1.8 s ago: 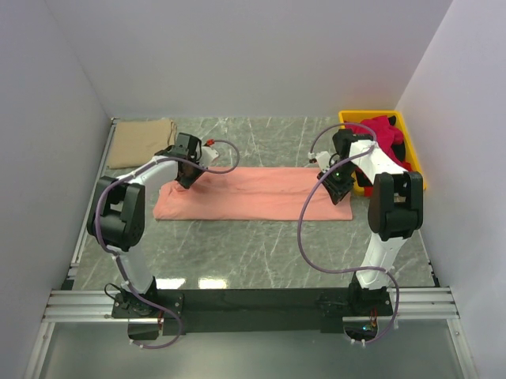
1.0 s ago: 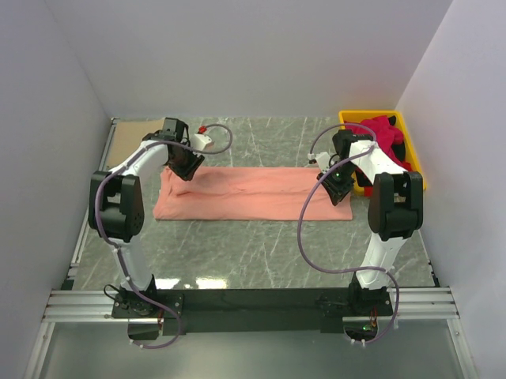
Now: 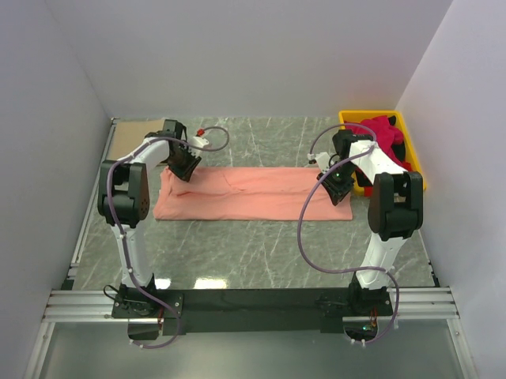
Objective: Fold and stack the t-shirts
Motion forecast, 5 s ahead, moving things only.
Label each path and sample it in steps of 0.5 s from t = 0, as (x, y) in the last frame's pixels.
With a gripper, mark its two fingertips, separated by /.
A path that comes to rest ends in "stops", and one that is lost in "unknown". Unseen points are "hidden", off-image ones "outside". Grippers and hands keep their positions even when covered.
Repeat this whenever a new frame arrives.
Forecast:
pink t-shirt: (253, 193) (253, 193) (253, 193) (259, 209) (262, 202) (270, 197) (266, 201) (258, 205) (254, 205) (255, 201) (250, 198)
robot's left gripper: (185, 177)/(189, 180) (184, 171)/(189, 177) (178, 164)/(188, 170) (191, 198)/(198, 200) (205, 182)/(211, 185) (218, 157)/(225, 163) (193, 158)/(204, 161) (201, 170)/(210, 171) (221, 162)/(227, 164) (230, 153)/(240, 156) (188, 132)/(200, 135)
robot's right gripper: (334, 205)/(338, 202) (334, 205)/(337, 202) (330, 215)/(331, 215) (331, 254)/(332, 253) (328, 223)/(329, 222) (319, 225)/(319, 224) (290, 248)/(291, 248) (265, 239)/(272, 233) (282, 230)/(282, 230) (272, 237)/(272, 237) (251, 237)/(251, 237)

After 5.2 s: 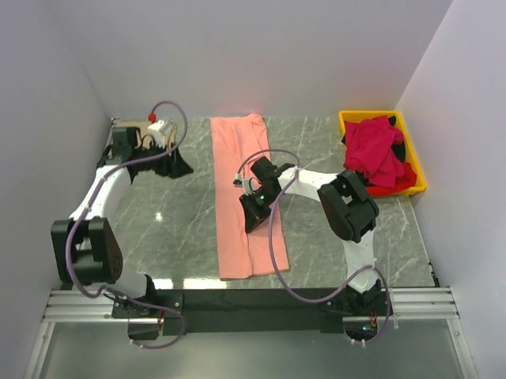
pink t-shirt: (247, 197) (247, 197) (247, 197) (247, 197) (247, 197) (245, 197) (243, 192) (243, 183) (242, 175) stops
robot's left gripper: (182, 165)/(194, 169) (194, 230)/(197, 249) (214, 254)/(210, 272) (223, 261)/(217, 279) (228, 270)/(223, 284) (225, 273)/(225, 273) (222, 265)/(222, 265) (219, 226)/(219, 226) (220, 186)/(220, 186) (215, 162)/(217, 173) (214, 153)/(219, 165)
robot's right gripper: (246, 231)/(247, 231) (278, 244)/(279, 233) (286, 275)/(281, 264) (285, 271)/(283, 268) (282, 268)/(282, 268) (282, 269)/(282, 269) (279, 255)/(279, 255) (276, 219)/(276, 219) (271, 185)/(271, 185) (269, 165)/(269, 154) (271, 151)/(275, 144)

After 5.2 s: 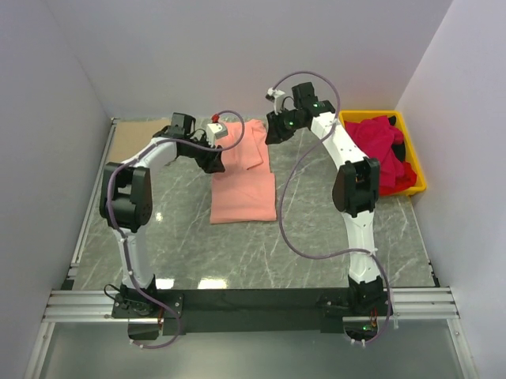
pink t-shirt: (242, 172) (242, 172) (242, 172) (242, 172) (242, 172) (242, 172) (242, 172) (242, 172) (242, 172) (243, 177) (247, 206)
robot's left gripper: (219, 161)/(225, 170) (232, 160)/(239, 166) (233, 172)/(237, 175) (233, 174)/(233, 174) (226, 171)/(230, 174) (212, 163)/(218, 167) (204, 197)/(210, 213) (218, 208)/(219, 223) (218, 216)/(218, 227) (218, 223)/(218, 223) (214, 249)/(214, 249)
robot's right gripper: (265, 143)/(268, 141) (254, 144)/(258, 144) (252, 158)/(257, 159) (253, 160)/(258, 161) (253, 160)/(258, 161) (264, 161)/(268, 159) (277, 218)/(280, 207) (270, 222)/(269, 212) (270, 217)/(270, 217) (272, 219)/(272, 219) (278, 248)/(278, 248)

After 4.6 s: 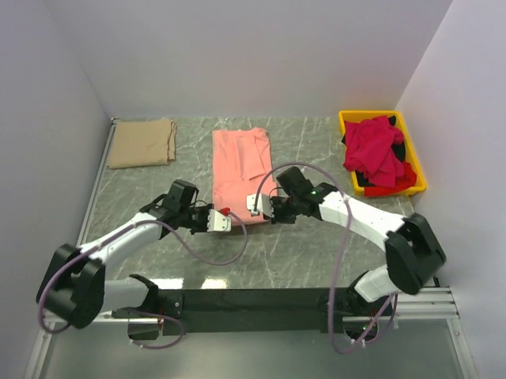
pink t-shirt: (244, 178) (247, 210) (249, 216) (250, 209) (250, 206) (250, 206) (250, 206) (247, 203) (246, 202) (245, 198) (245, 196)
robot's left gripper: (218, 224)/(218, 224) (213, 253)/(213, 253) (213, 241)/(213, 241) (221, 187)/(221, 187) (222, 178)/(225, 182) (209, 180)/(215, 185) (220, 178)/(226, 183) (228, 182)/(232, 181) (220, 169)/(223, 167) (234, 194)/(237, 191) (227, 187)/(230, 185)
robot's right gripper: (272, 219)/(272, 219) (279, 252)/(279, 252) (282, 235)/(282, 235) (278, 189)/(278, 189) (273, 179)/(273, 176) (270, 187)/(273, 182) (271, 160)/(271, 160) (261, 183)/(261, 183) (262, 161)/(266, 162) (255, 197)/(258, 200) (259, 188)/(263, 190)

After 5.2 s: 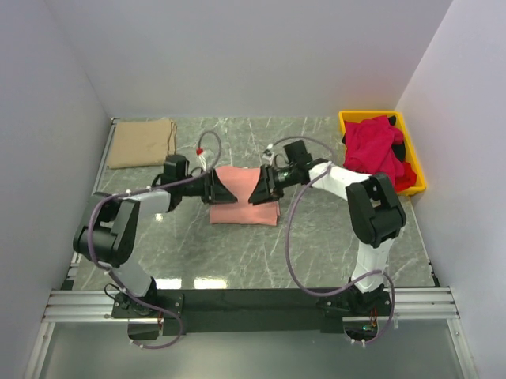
robot's left gripper: (234, 201)/(237, 199) (225, 212)/(229, 208) (175, 165)/(193, 169) (141, 167)/(162, 160) (150, 187)/(169, 178) (155, 193)/(172, 181) (156, 196)/(172, 183) (179, 211)/(193, 198) (211, 210)/(224, 200) (227, 188)/(238, 178) (235, 181)/(238, 177)
robot's right gripper: (249, 201)/(252, 203) (257, 210)/(260, 212) (260, 175)/(267, 172) (217, 201)/(225, 196) (237, 215)/(243, 210) (208, 180)/(216, 175) (216, 196)/(224, 191) (220, 190)/(220, 190) (221, 179)/(221, 179) (225, 169)/(225, 169) (229, 166)/(229, 166)

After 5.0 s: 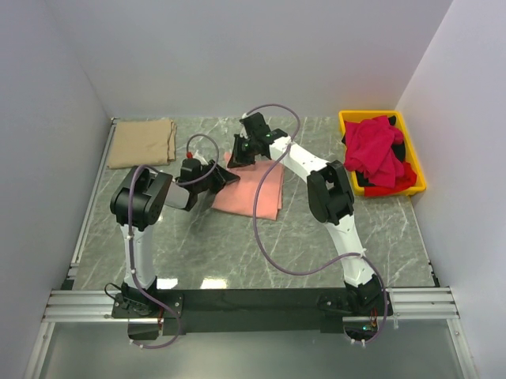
pink t-shirt: (250, 187) (227, 169) (193, 151) (181, 142) (171, 135) (162, 129) (157, 127) (150, 131) (147, 140) (144, 142) (142, 142)
robot's left gripper: (235, 180)/(238, 177) (208, 156)/(212, 155) (175, 136)/(179, 136) (168, 121)/(171, 120) (159, 117)/(162, 116) (155, 105)/(159, 105) (150, 103)/(153, 103) (134, 111)/(137, 110) (134, 127)/(137, 126) (118, 130)/(134, 127) (95, 114)/(119, 109)
robot's right gripper: (229, 166)/(229, 166) (254, 144)/(269, 146) (264, 143)/(279, 145) (262, 144)/(278, 145) (262, 144)/(277, 145) (261, 145)/(276, 146) (260, 145)/(275, 146) (259, 147)/(274, 147) (259, 148)/(274, 149) (259, 149)/(274, 149) (260, 155)/(275, 155)

